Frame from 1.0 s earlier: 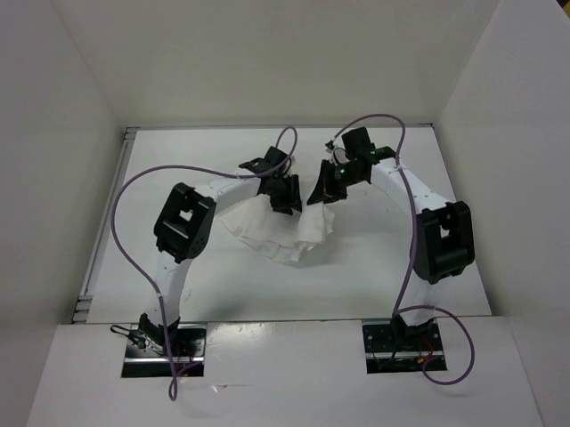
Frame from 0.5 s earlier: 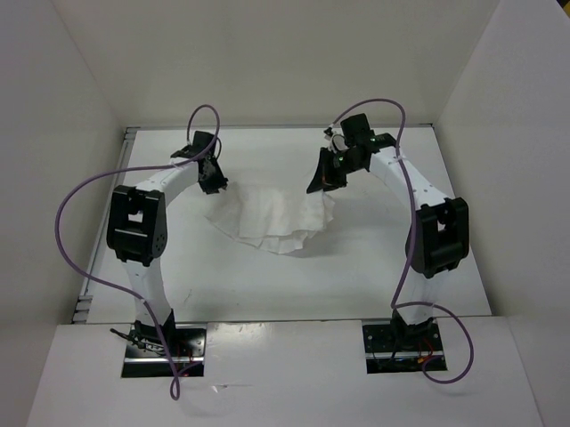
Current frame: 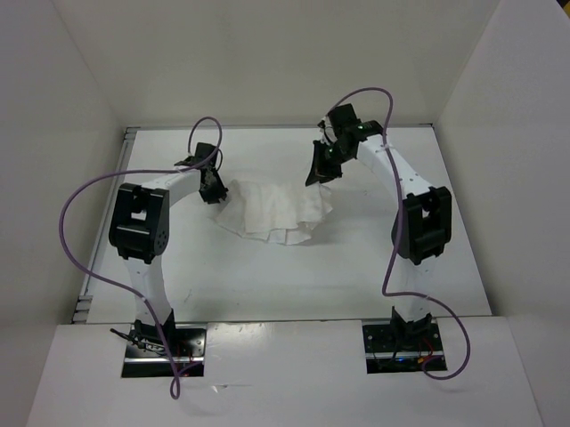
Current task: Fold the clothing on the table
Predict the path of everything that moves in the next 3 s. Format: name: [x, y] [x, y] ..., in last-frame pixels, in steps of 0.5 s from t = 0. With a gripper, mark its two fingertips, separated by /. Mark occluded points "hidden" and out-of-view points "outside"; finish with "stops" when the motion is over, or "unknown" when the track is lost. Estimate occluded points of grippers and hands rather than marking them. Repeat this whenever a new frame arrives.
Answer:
white pleated skirt: [273, 210] [267, 212] [266, 214] [262, 216] stops
robot's left gripper: [220, 201]/[224, 200] [238, 214]/[241, 213] [235, 212]/[239, 210] [215, 178]/[220, 175] [240, 210]/[240, 210] [227, 214]/[228, 213] [212, 219]/[231, 208]
robot's right gripper: [308, 185]/[308, 185] [274, 185]/[274, 185] [258, 203]/[264, 203] [247, 186]/[252, 187] [319, 171]/[319, 171] [328, 187]/[335, 190] [345, 214]/[356, 219]

